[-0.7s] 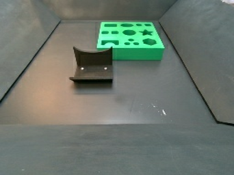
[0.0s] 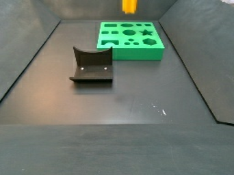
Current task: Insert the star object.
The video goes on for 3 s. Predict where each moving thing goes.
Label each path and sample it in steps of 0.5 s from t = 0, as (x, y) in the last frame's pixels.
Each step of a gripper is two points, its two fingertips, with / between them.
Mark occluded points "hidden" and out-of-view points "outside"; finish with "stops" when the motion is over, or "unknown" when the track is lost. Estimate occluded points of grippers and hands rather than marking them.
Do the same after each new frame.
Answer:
yellow star peg: (129, 6) (137, 12) (139, 15) (145, 16) (149, 16) (145, 17) (144, 17)
robot gripper: outside outside outside outside (144, 1)/(158, 1) (140, 5)/(154, 5) (139, 9)/(152, 9)

